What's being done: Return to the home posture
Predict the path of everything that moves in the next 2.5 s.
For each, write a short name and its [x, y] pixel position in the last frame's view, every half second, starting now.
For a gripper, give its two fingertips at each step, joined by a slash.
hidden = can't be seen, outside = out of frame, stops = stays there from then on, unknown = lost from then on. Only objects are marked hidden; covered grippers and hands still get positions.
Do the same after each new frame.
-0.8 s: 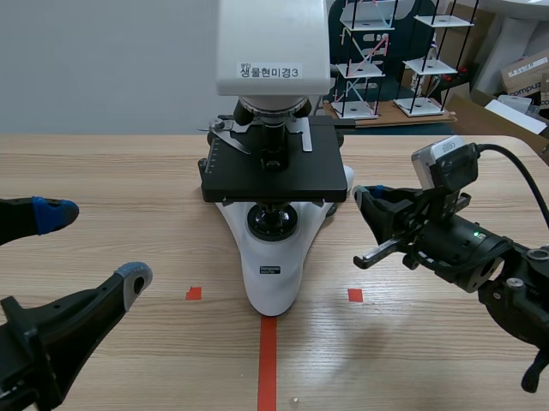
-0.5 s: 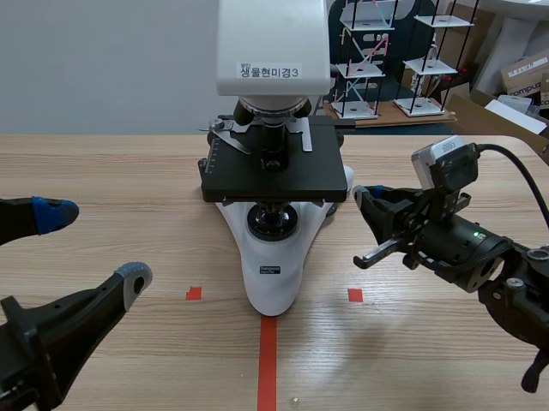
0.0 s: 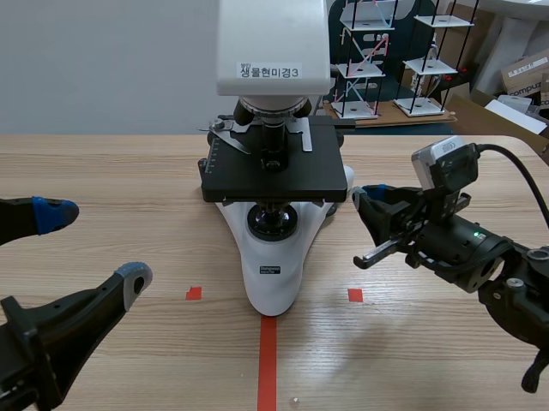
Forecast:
robot's right gripper: [356, 196]/[363, 193] [367, 241]/[409, 218] [383, 295]/[462, 242] [400, 282]/[487, 220] [401, 281]/[488, 220] [401, 278]/[489, 216]

